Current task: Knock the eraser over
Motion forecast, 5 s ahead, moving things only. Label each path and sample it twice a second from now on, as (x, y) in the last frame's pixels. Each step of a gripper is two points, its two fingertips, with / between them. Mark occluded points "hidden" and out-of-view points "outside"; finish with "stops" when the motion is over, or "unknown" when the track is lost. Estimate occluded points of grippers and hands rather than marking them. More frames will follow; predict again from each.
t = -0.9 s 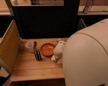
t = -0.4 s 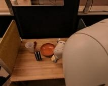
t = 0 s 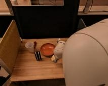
robot gripper with yellow fingertips: (52, 60)/(62, 59) (52, 60)/(62, 59) (56, 58)/(59, 58) (54, 58)/(56, 58) (49, 58)/(51, 58) (40, 57)/(42, 57) (36, 56)/(38, 56) (36, 55)/(37, 55) (34, 53)/(35, 53) (38, 51)/(40, 51) (36, 51)/(38, 51)

